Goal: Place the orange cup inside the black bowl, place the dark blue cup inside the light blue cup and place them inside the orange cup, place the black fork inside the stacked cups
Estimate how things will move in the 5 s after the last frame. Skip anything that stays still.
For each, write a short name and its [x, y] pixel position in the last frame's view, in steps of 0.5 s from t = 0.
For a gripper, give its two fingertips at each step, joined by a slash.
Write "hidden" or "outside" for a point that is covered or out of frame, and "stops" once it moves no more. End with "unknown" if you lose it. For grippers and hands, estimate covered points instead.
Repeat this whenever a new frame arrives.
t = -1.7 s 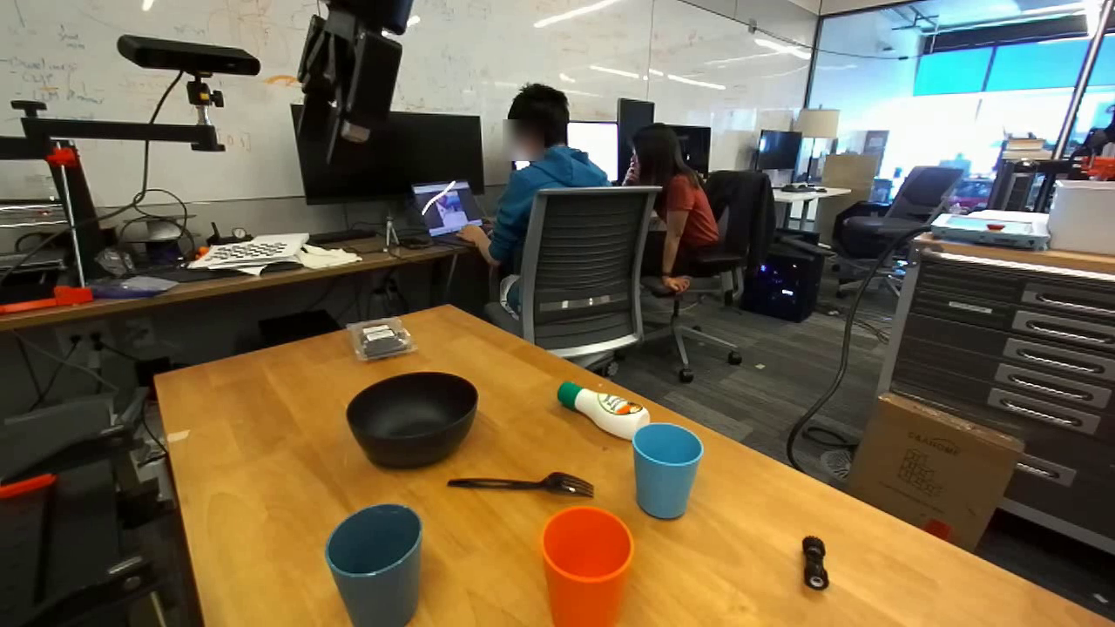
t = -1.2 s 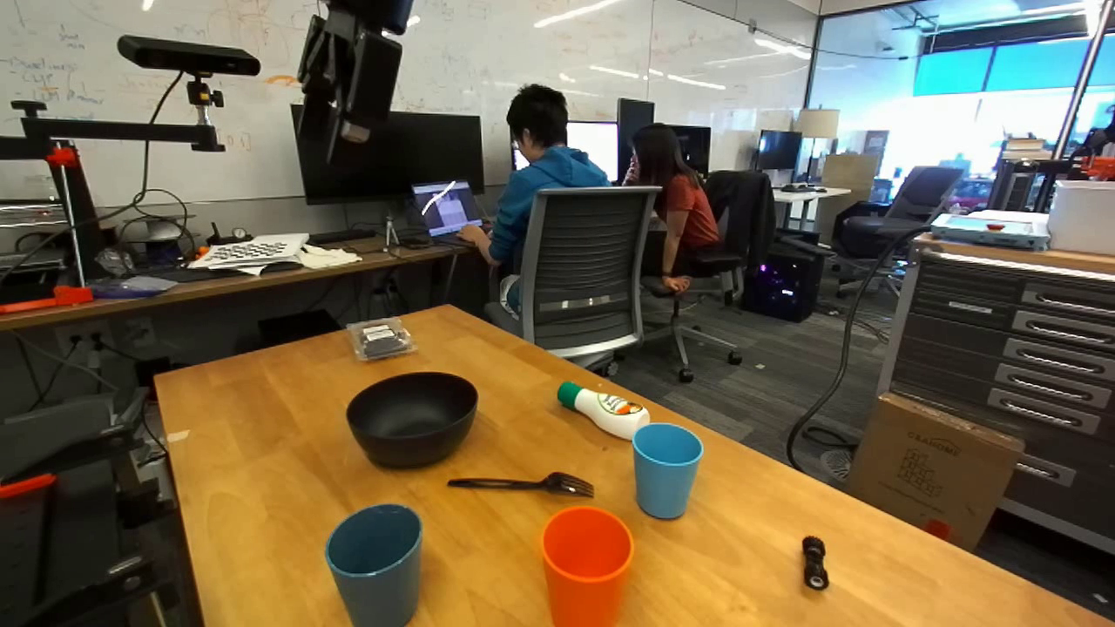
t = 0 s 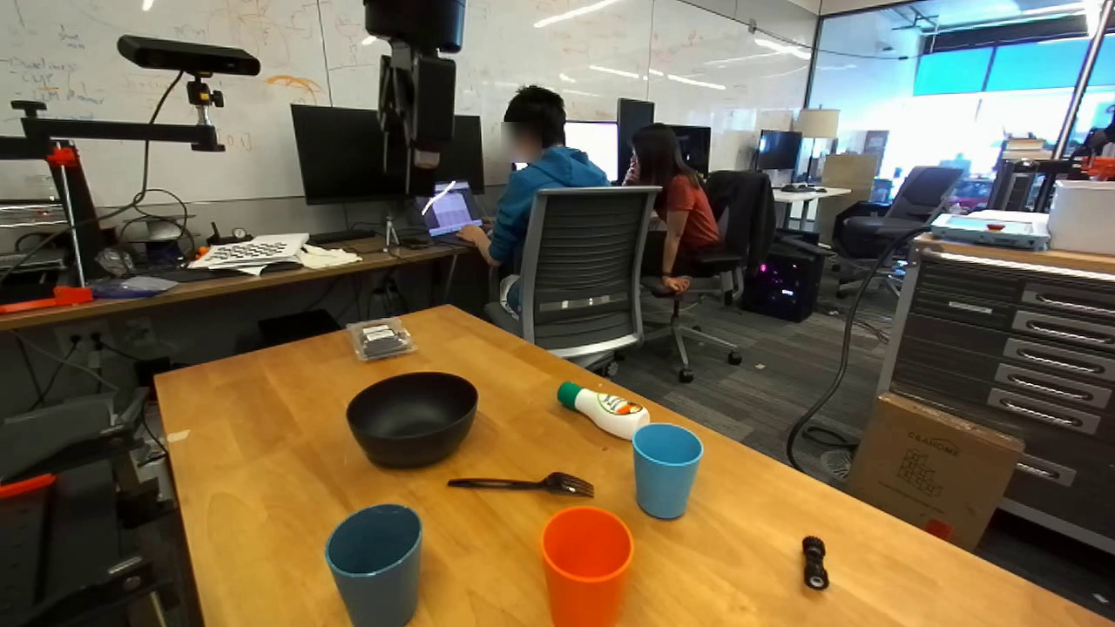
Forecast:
orange cup: [585, 571] [585, 571] [585, 571] [585, 571] [585, 571] [585, 571] [585, 571] [585, 571] [585, 571] [587, 544] [556, 462]
gripper: [422, 196]/[398, 178] [478, 245]/[463, 224] [547, 331]/[528, 294] [573, 367]/[555, 322] [578, 429]/[562, 375] [573, 490]/[561, 428] [576, 518]/[564, 451] [583, 548]/[571, 477] [578, 555]/[572, 517] [581, 512]/[581, 508] [569, 435]/[568, 432]

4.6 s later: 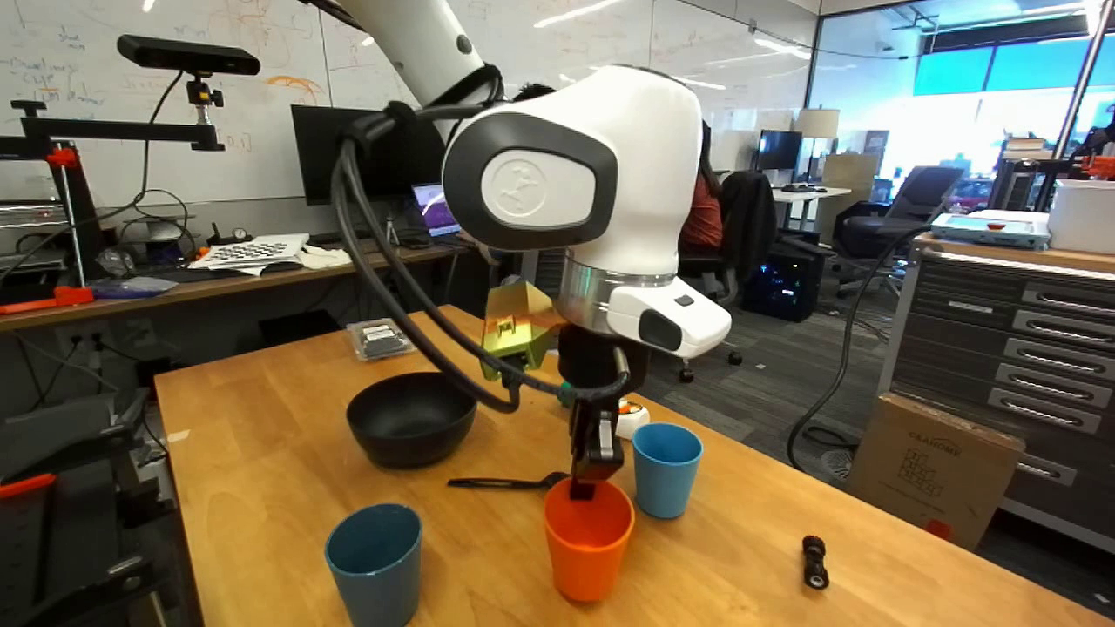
orange cup: [587, 538] [548, 443] [498, 359] [430, 365] [403, 385] [409, 408] stops
gripper: [581, 500]/[580, 496] [558, 415]/[557, 412] [492, 334]/[491, 332] [422, 336]/[421, 334] [389, 363]/[388, 362] [397, 382]/[395, 380] [411, 386]/[388, 374] [442, 349]/[407, 331] [460, 351]/[429, 327] [448, 383]/[416, 352] [419, 457]/[390, 408]

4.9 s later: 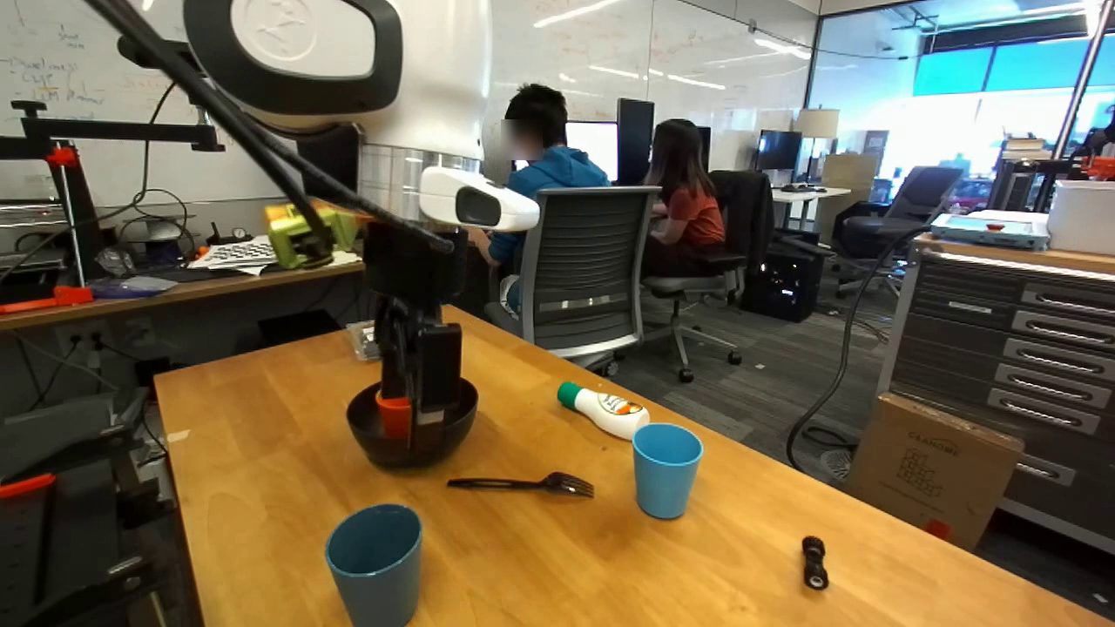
dark blue cup: [375, 568] [375, 568] [375, 568] [375, 568] [375, 568] [375, 568] [382, 568] [393, 561] [426, 518] [509, 406] [594, 327]
gripper: [424, 447]/[394, 401] [415, 482]/[392, 419] [382, 537]/[365, 459] [380, 613]/[367, 518] outside/[364, 552] [397, 615]/[386, 550] [393, 593]/[391, 583] [397, 579]/[396, 574] [432, 529]/[430, 524] [517, 406]/[516, 403] [604, 324]/[602, 322]

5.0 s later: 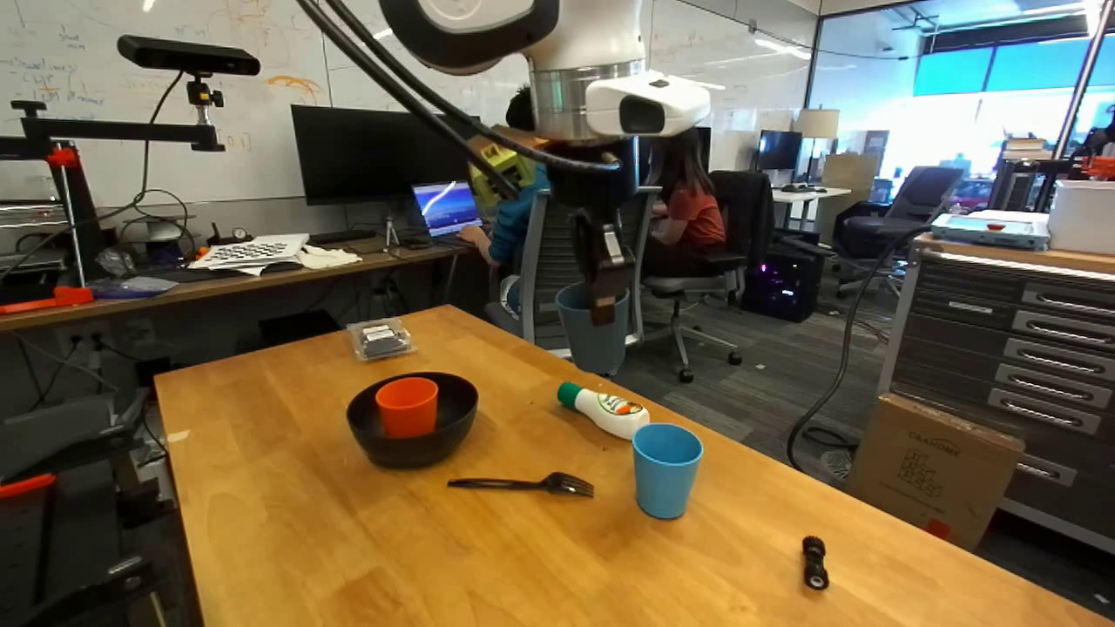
dark blue cup: [594, 327] [676, 350] [681, 380] [668, 398] [659, 412] [662, 436] [668, 451] stops
gripper: [604, 324]/[602, 322] [688, 353]/[687, 350] [691, 386]/[690, 383] [679, 409]/[678, 406] [665, 424]/[665, 420] [668, 422]/[667, 418] [674, 431]/[665, 400] [678, 438]/[661, 383] [677, 476]/[659, 417] [672, 505]/[655, 444] [667, 500]/[656, 457]

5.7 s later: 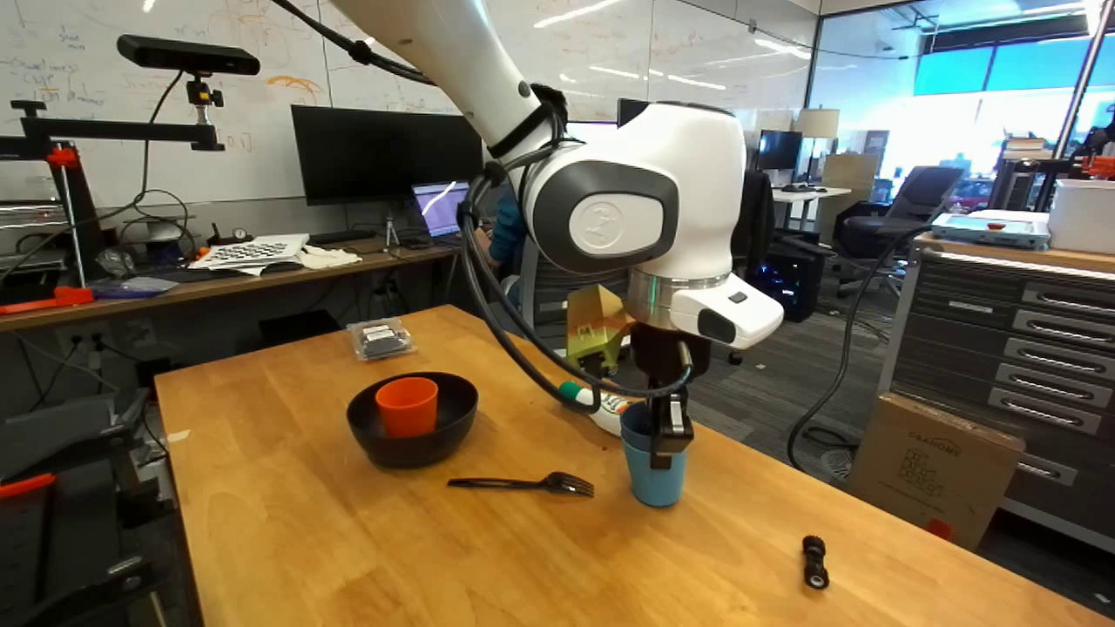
dark blue cup: [657, 446] [583, 399] [509, 353] [450, 325] [422, 335] [394, 344] [397, 362] [403, 380] [408, 394] stops
light blue cup: [657, 462] [583, 413] [509, 365] [451, 336] [423, 346] [396, 356] [399, 374] [405, 392] [409, 406] stops
gripper: [661, 469]/[660, 465] [638, 437]/[637, 433] [547, 357]/[545, 354] [434, 332]/[433, 329] [388, 341]/[387, 338] [404, 354]/[402, 351] [413, 370]/[407, 363] [421, 376]/[402, 349] [468, 370]/[450, 336] [511, 413]/[504, 372] [522, 461]/[517, 414]

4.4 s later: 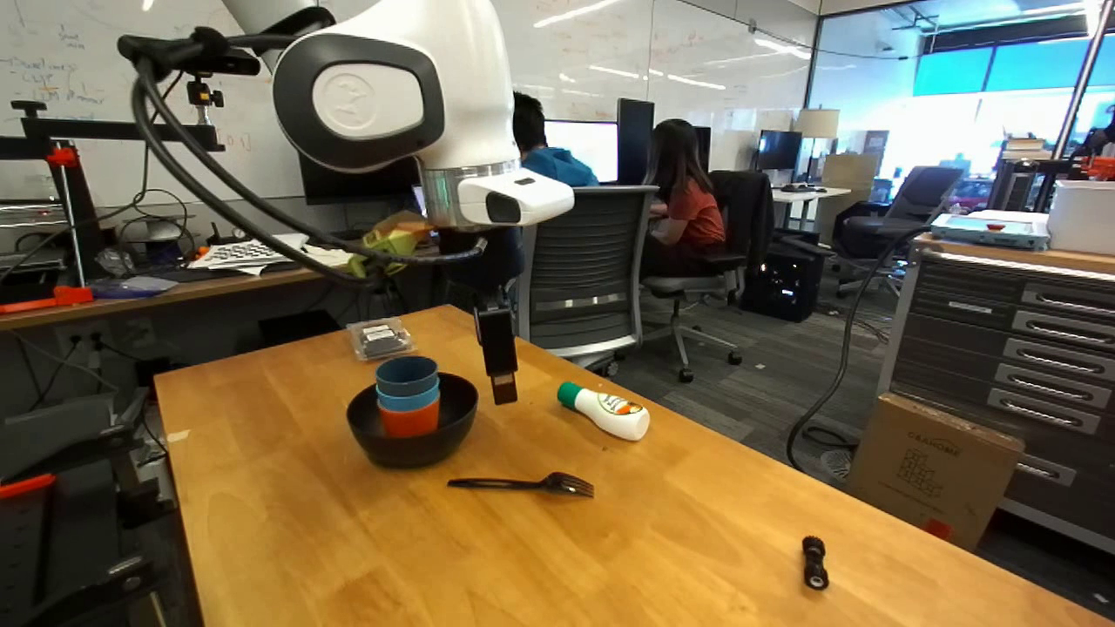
black fork: [526, 484] [526, 484] [526, 484] [526, 484] [526, 484] [526, 484] [527, 490] [528, 497] [526, 498] [523, 437] [526, 348]
gripper: [507, 401]/[498, 361] [518, 456]/[514, 410] [530, 463]/[526, 416] [532, 485]/[528, 438] [541, 494]/[537, 446] [540, 508]/[536, 459] [538, 518]/[535, 475] [538, 512]/[537, 495] [538, 506]/[538, 499] [536, 448]/[535, 442] [544, 351]/[542, 346]

